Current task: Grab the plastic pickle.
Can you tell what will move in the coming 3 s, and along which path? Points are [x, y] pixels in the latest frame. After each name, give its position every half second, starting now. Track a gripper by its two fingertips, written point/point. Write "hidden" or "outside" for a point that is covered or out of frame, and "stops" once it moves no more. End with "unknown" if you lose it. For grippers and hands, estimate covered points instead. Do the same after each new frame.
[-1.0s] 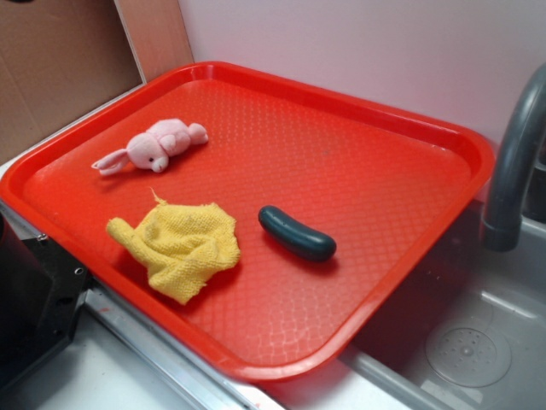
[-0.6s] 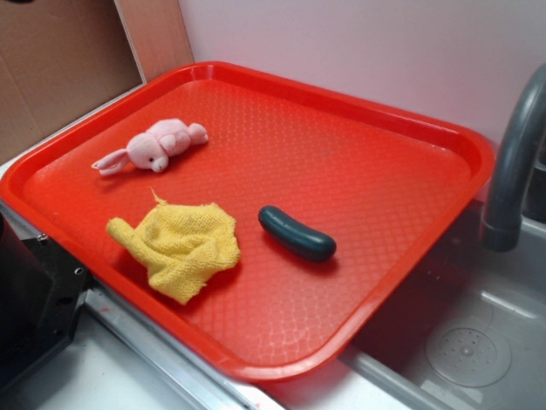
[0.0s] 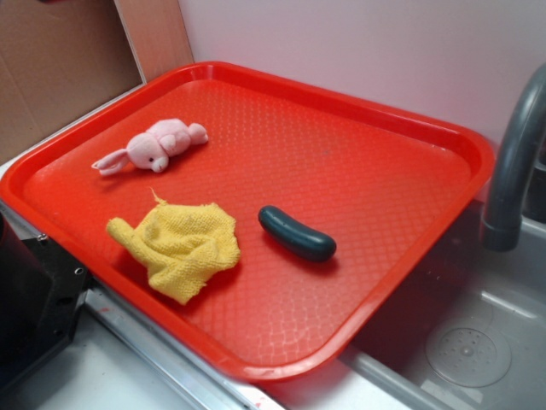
dark green plastic pickle: [297, 234] [297, 234] [297, 234] [297, 234] [297, 234] [283, 215] [242, 155]
robot's right gripper: [1, 15]/[76, 4] [91, 84]/[178, 37] [189, 151]/[258, 98] [246, 216]/[311, 170] [265, 266]/[328, 230] [284, 260]/[323, 237] [232, 174]/[281, 161]

